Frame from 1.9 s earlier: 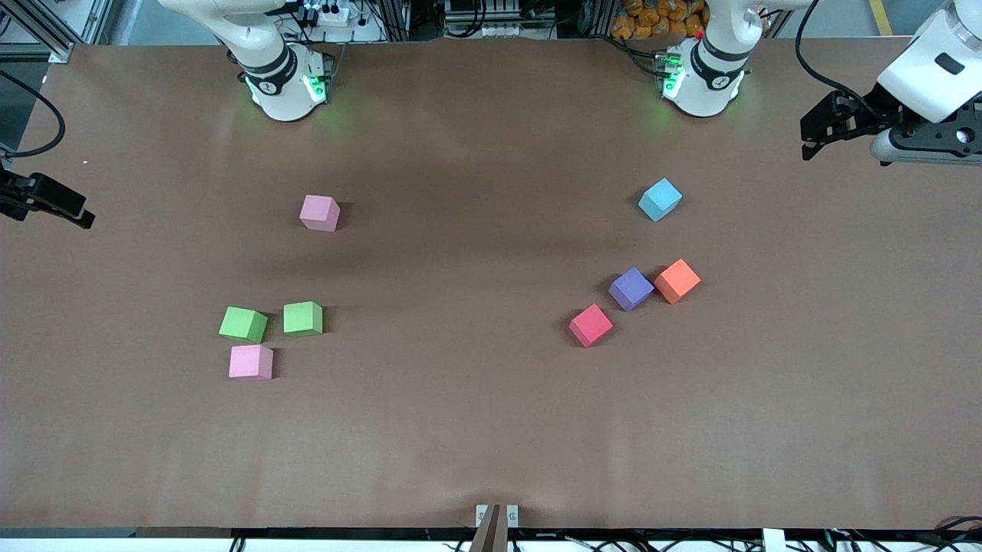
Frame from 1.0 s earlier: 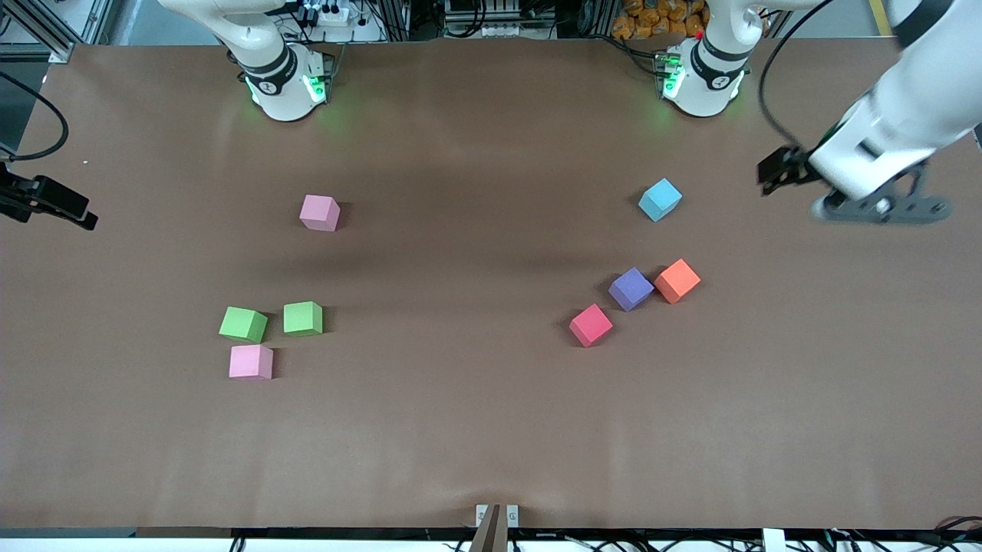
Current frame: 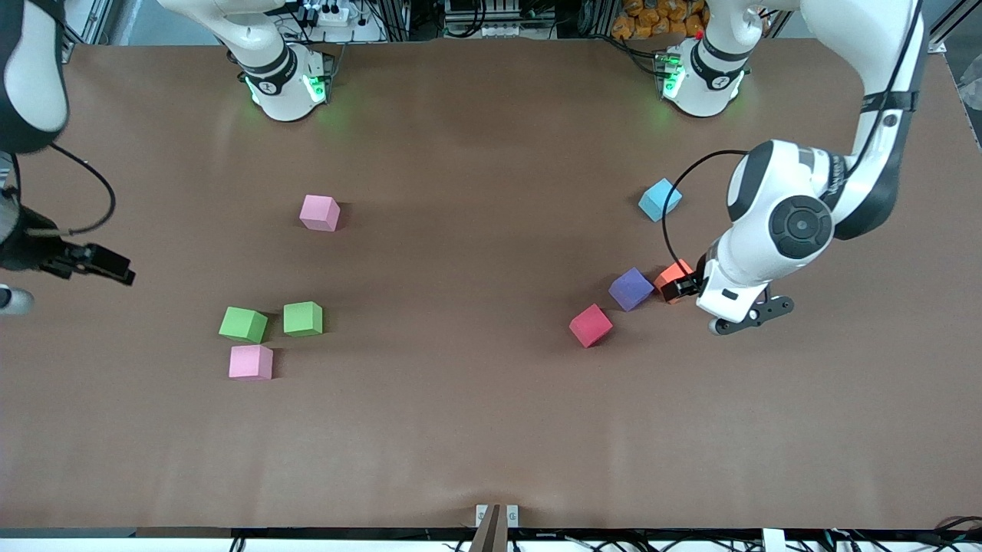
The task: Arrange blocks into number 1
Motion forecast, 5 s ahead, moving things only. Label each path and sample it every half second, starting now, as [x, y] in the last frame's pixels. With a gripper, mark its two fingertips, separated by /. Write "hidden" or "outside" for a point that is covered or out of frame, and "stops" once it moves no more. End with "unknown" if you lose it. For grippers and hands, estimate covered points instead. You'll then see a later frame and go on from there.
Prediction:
orange block: [677, 281] [677, 281] [677, 281] [677, 281] [676, 282] [674, 283] [678, 281] [615, 249] [532, 200] [478, 173] [470, 184]
green block: [242, 325] [242, 325] [242, 325] [242, 325] [242, 325] [242, 325] [242, 325] [238, 327] [221, 334] [229, 336] [277, 327]
robot's left gripper: [672, 296]/[716, 280] [663, 295]/[700, 276] [668, 290]/[703, 270] [663, 297]/[696, 276] [661, 295]/[694, 275] [662, 293]/[688, 278] [668, 289]/[692, 278] [601, 255]/[628, 247] [496, 186]/[522, 181] [457, 168]/[482, 166] [448, 174]/[472, 172]
robot's right gripper: [74, 275]/[131, 280] [124, 324]/[171, 331] [156, 349]/[199, 357] [183, 346]/[224, 353] [207, 327]/[246, 334] [212, 320]/[251, 326] [220, 316]/[257, 322] [229, 318]/[252, 321] [216, 327]/[238, 331] [218, 324]/[243, 325] [290, 312]/[314, 313]

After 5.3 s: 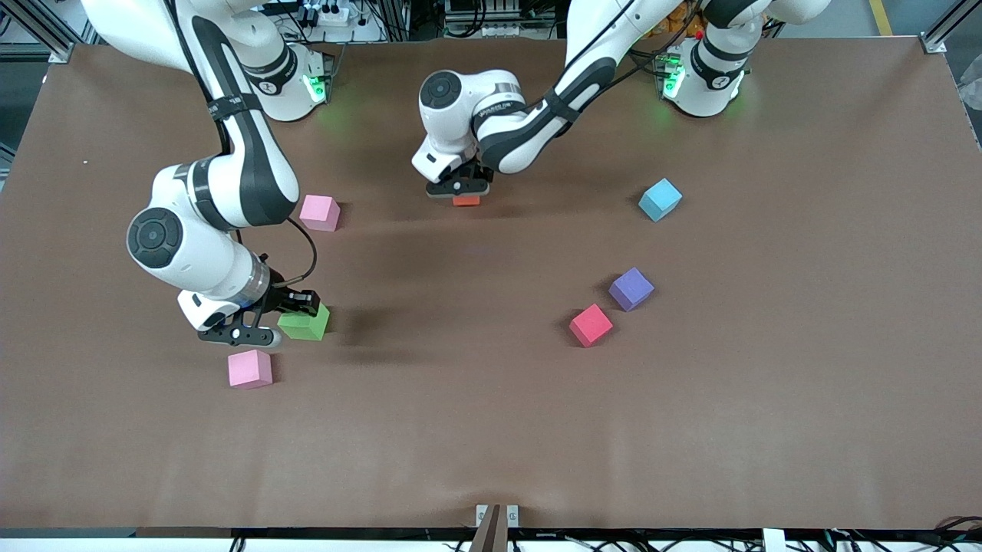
orange block: [466, 190] [461, 209] [457, 216] stops
green block: [304, 322] [320, 317] [328, 316] [330, 316] [356, 312] [411, 293] [440, 264] [453, 248] stops
robot's left gripper: [452, 188]/[476, 187] [445, 210]/[469, 212] [444, 216]/[468, 218] [437, 215]/[474, 218] [455, 241]/[497, 240] [551, 307]/[594, 297] [610, 311]/[652, 300] [640, 312]/[676, 292] [622, 303]/[656, 279] [618, 307]/[648, 281] [616, 309]/[645, 283]
robot's right gripper: [290, 309]/[314, 311] [309, 303]/[333, 304] [314, 302]/[339, 304] [315, 303]/[339, 305] [337, 302]/[361, 303] [397, 281]/[420, 282] [431, 249]/[454, 248] [440, 238]/[462, 238] [442, 232]/[464, 231] [432, 232]/[471, 231] [349, 271]/[391, 279]

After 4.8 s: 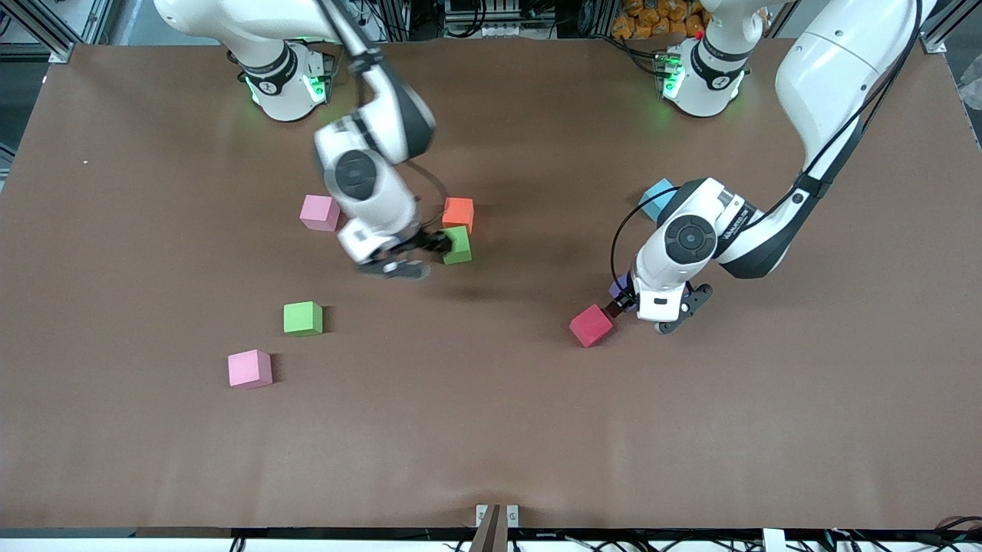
purple block: [631, 288] [630, 288] [626, 288] [626, 288] [624, 287] [623, 285] hidden hidden hidden [516, 190] [487, 171]
robot's left gripper: [616, 309]/[646, 283] [615, 308]/[644, 282] [611, 305]/[641, 280] [613, 305]/[643, 279] [615, 307]/[645, 281] [606, 299]/[635, 273] [604, 297]/[634, 272] [611, 293]/[631, 277] [595, 267]/[617, 255] [516, 203]/[540, 196] [463, 154]/[487, 152]
robot's right gripper: [404, 248]/[445, 251] [273, 298]/[315, 308] [196, 338]/[240, 341] [199, 363]/[244, 361] [207, 370]/[250, 369] [217, 373]/[259, 371] [223, 374]/[265, 372] [229, 375]/[264, 373] [232, 376]/[263, 375] [229, 381]/[258, 381] [217, 382]/[246, 383]

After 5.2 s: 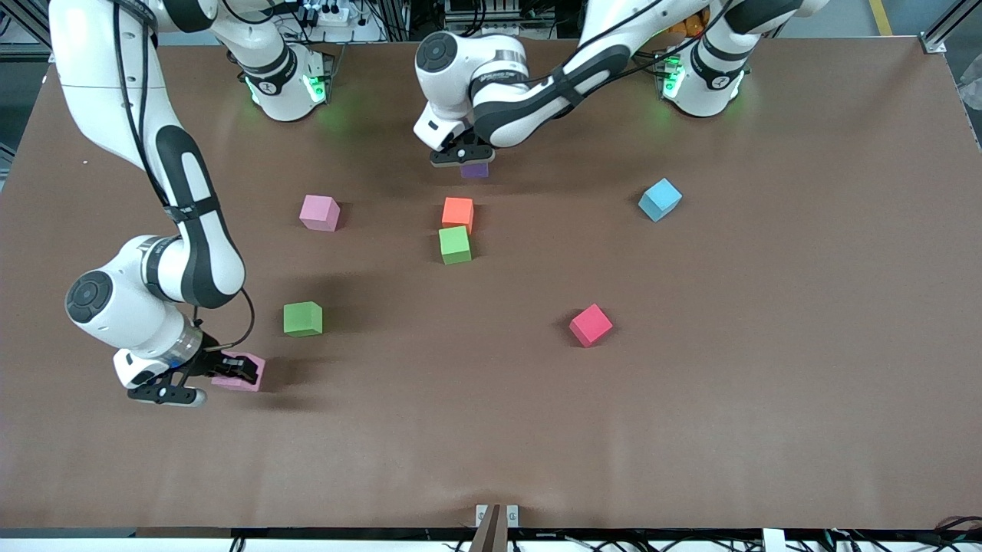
purple block: [474, 163] [465, 167] [467, 174] [465, 182] stops
pink block: [238, 373] [249, 371] [249, 369] [242, 365] [252, 361] [269, 358] [287, 356] [296, 354] hidden hidden hidden
robot's left gripper: [461, 156]/[484, 154] [452, 159]/[475, 159] [458, 168]/[480, 168] [454, 174]/[476, 175] [453, 180]/[475, 181] [451, 187]/[475, 187] [440, 186]/[477, 187] [451, 196]/[491, 193] [526, 270]/[569, 259] [577, 304]/[620, 291] [583, 326]/[625, 309]
robot's right gripper: [226, 377]/[254, 380] [238, 376]/[264, 379] [237, 375]/[265, 377] [229, 372]/[259, 373] [231, 369]/[261, 370] [234, 369]/[264, 370] [266, 363]/[295, 365] [294, 356]/[321, 359] [344, 339]/[371, 340] [422, 301]/[449, 300] [434, 293]/[462, 293]

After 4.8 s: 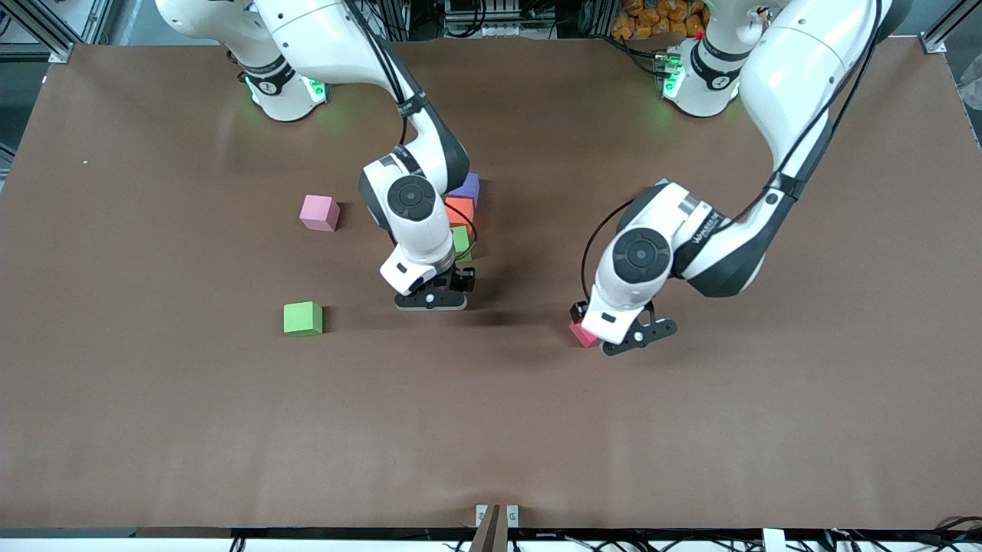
red block: [591, 325] [591, 325] [591, 325] hidden hidden hidden hidden [501, 213] [487, 183] [473, 154] [469, 150]
robot's left gripper: [586, 318]/[628, 302] [576, 332]/[613, 311] [578, 333]/[612, 309] [576, 335]/[609, 310] [576, 331]/[609, 308] [574, 323]/[595, 309] [528, 285]/[551, 272] [469, 175]/[494, 166] [456, 141]/[480, 137] [453, 132]/[476, 130] [457, 146]/[480, 144]
robot's right gripper: [431, 296]/[458, 295] [440, 288]/[467, 289] [446, 277]/[472, 279] [443, 274]/[469, 276] [434, 276]/[473, 280] [354, 310]/[396, 321] [254, 338]/[296, 349] [152, 311]/[198, 318] [77, 269]/[131, 271] [49, 235]/[106, 237] [49, 218]/[106, 220]

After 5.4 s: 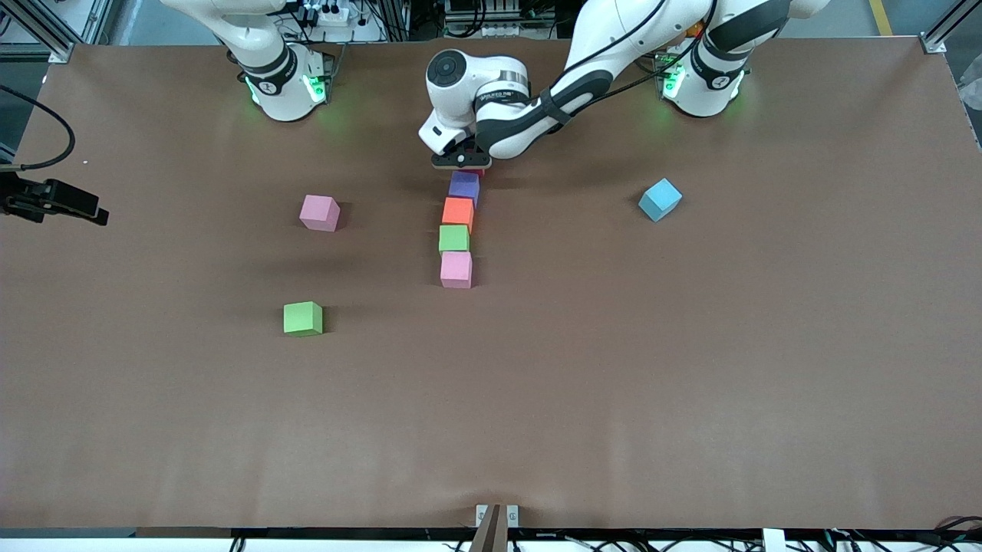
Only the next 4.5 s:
robot's left gripper: [458, 157]/[481, 157] [455, 161]/[478, 162] [453, 169]/[476, 170] [444, 168]/[479, 169] [445, 172]/[483, 172] [473, 212]/[516, 205] [564, 277]/[612, 267] [603, 274]/[654, 268] [672, 246]/[726, 238] [749, 219]/[810, 210]
robot's right gripper: [47, 217]/[105, 219] [34, 216]/[95, 219] stops

